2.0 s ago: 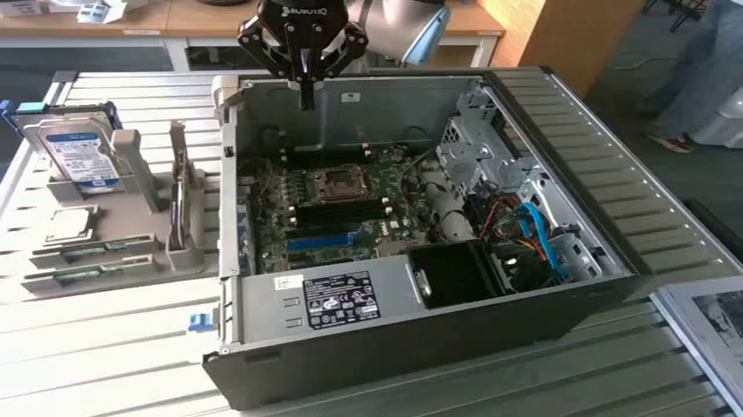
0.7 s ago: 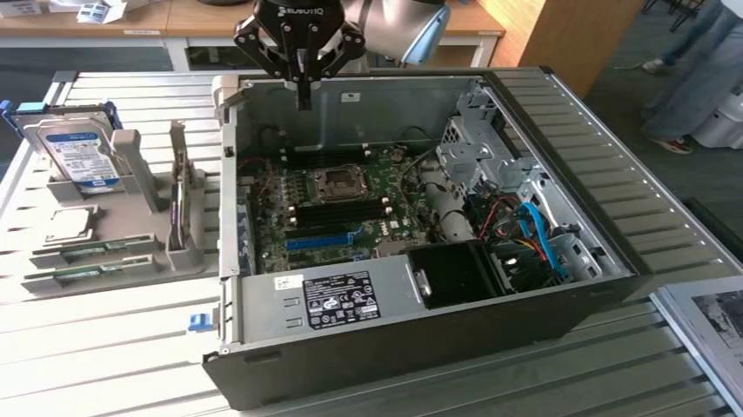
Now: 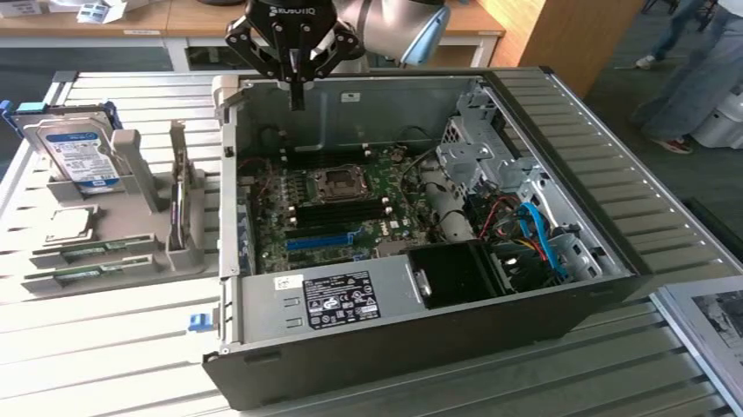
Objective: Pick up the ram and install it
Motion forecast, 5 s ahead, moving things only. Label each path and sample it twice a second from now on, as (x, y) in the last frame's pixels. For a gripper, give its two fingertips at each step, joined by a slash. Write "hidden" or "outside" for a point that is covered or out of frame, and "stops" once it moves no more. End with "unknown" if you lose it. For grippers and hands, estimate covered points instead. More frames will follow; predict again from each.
black Robotiq gripper: (295, 110)/(302, 110) (289, 110)/(296, 110) (283, 110)/(290, 110) (278, 110)/(285, 110) (273, 110)/(280, 110) (267, 111)/(274, 111) (260, 111)/(267, 111) (253, 111)/(260, 111) (246, 111)/(253, 111) (238, 112)/(245, 112) (229, 113)/(237, 112)

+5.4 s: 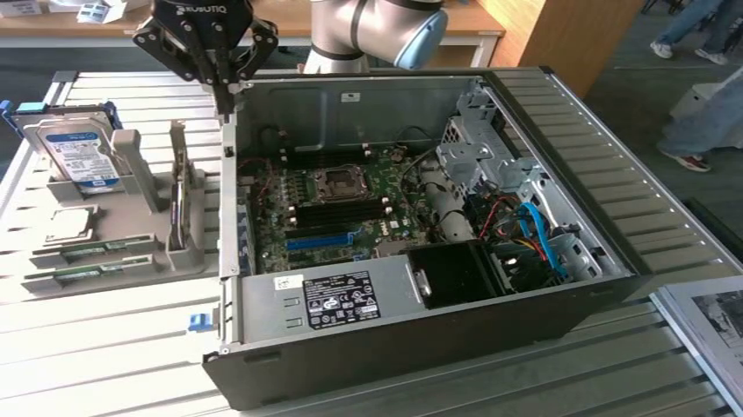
black Robotiq gripper: (223, 114)/(231, 112) (212, 114)/(220, 113) (202, 114)/(210, 114) (191, 115)/(200, 114) (180, 115)/(189, 115) (168, 115)/(178, 115) (157, 115)/(166, 115) (145, 116)/(154, 116) (132, 117)/(141, 116) (119, 118)/(128, 117) (106, 119)/(115, 118)

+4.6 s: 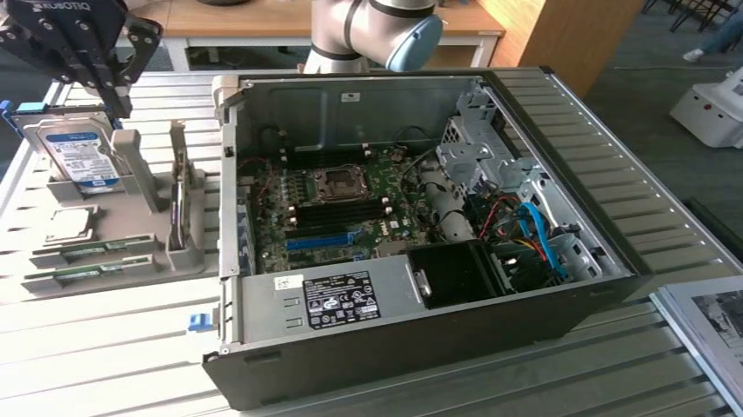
black Robotiq gripper: (116, 118)/(125, 117) (103, 119)/(112, 118) (91, 119)/(100, 118) (79, 120)/(88, 119) (67, 120)/(77, 120) (56, 120)/(65, 120) (44, 121)/(53, 121) (32, 122)/(42, 122) (23, 122)/(32, 122) (15, 123)/(24, 122) (8, 123)/(17, 122)

